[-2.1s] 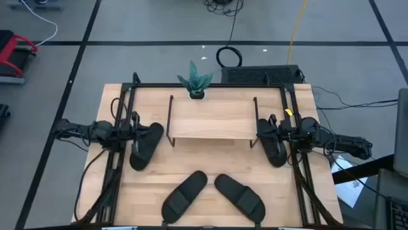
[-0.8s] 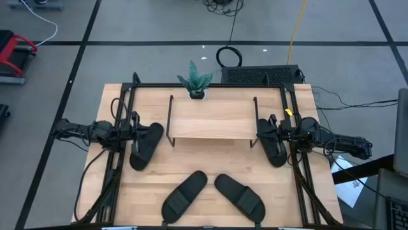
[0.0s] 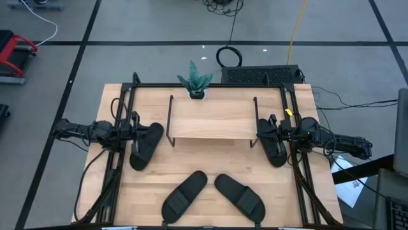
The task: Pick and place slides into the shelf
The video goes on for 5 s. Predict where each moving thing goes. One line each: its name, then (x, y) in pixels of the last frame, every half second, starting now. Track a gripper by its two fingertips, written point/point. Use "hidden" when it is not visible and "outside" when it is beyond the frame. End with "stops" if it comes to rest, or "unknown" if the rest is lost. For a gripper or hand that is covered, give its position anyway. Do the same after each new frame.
robot's left gripper: (156, 129)/(156, 129) (156, 129)/(156, 129) (156, 129)/(156, 129) (156, 129)/(156, 129) (156, 129)/(156, 129) (156, 129)/(156, 129) (154, 126)/(154, 126) (152, 121)/(152, 121) stops
robot's right gripper: (256, 137)/(256, 137) (256, 137)/(256, 137) (256, 137)/(256, 137) (256, 137)/(256, 137) (256, 137)/(256, 137) (257, 135)/(257, 135) (266, 114)/(266, 114) (273, 107)/(273, 106) (278, 108)/(280, 103) (276, 121)/(277, 117) (275, 131)/(275, 126)

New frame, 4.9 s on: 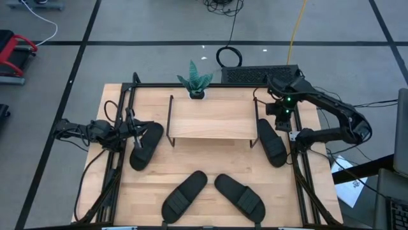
black slide sandal: (272, 143) (272, 143) (272, 143) (272, 143) (272, 143) (272, 143) (271, 136) (270, 137) (271, 138) (272, 135) (276, 121)
robot's right gripper: (277, 130)/(276, 126) (276, 132)/(274, 127) (280, 140)/(278, 135) (277, 143)/(274, 137) (275, 145)/(272, 139) (274, 144)/(272, 141) (272, 137)/(272, 133) (274, 139)/(272, 132) (272, 140)/(271, 135) (276, 141)/(276, 140) (279, 128)/(279, 128)

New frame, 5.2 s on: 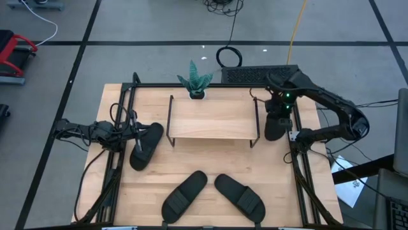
black slide sandal: (277, 117) (272, 119) (275, 132) (277, 142) (266, 130) (245, 119) (239, 117) (237, 118) (238, 118) (240, 118) (242, 117)
robot's right gripper: (278, 123)/(278, 123) (274, 126)/(274, 126) (275, 138)/(275, 138) (282, 148)/(282, 148) (271, 139)/(271, 139) (247, 124)/(247, 124) (242, 122)/(242, 122) (240, 123)/(240, 123) (243, 120)/(243, 120) (246, 119)/(245, 118) (245, 116)/(244, 113)

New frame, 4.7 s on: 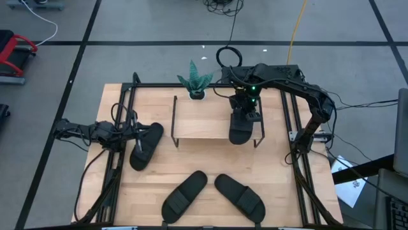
robot's right gripper: (245, 117)/(244, 115) (245, 114)/(243, 110) (238, 115)/(238, 114) (236, 133)/(236, 133) (234, 147)/(234, 147) (237, 150)/(237, 150) (241, 144)/(241, 144) (241, 145)/(241, 145) (245, 137)/(245, 137) (250, 132)/(250, 132) (251, 128)/(251, 128)

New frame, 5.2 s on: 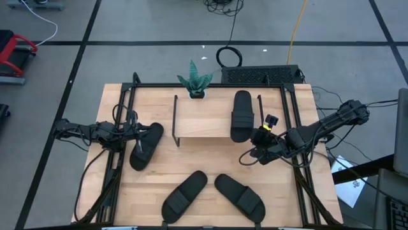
robot's right gripper: (251, 129)/(251, 129) (247, 133)/(247, 133) (245, 135)/(245, 135) (253, 133)/(253, 133) (261, 131)/(261, 131) (266, 140)/(266, 140) (264, 140)/(264, 140) (265, 143)/(265, 143) stops

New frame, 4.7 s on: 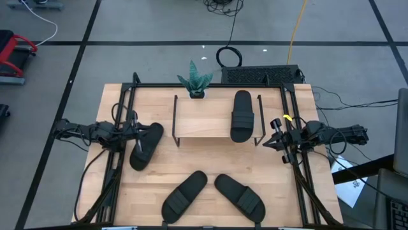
robot's left gripper: (156, 127)/(156, 127) (153, 131)/(153, 131) (152, 134)/(152, 134) (155, 139)/(155, 139) (161, 144)/(161, 145) (146, 143)/(146, 143) (139, 154)/(139, 154) (147, 136)/(147, 136) (148, 128)/(148, 128) (150, 137)/(151, 138) (149, 143)/(149, 143)

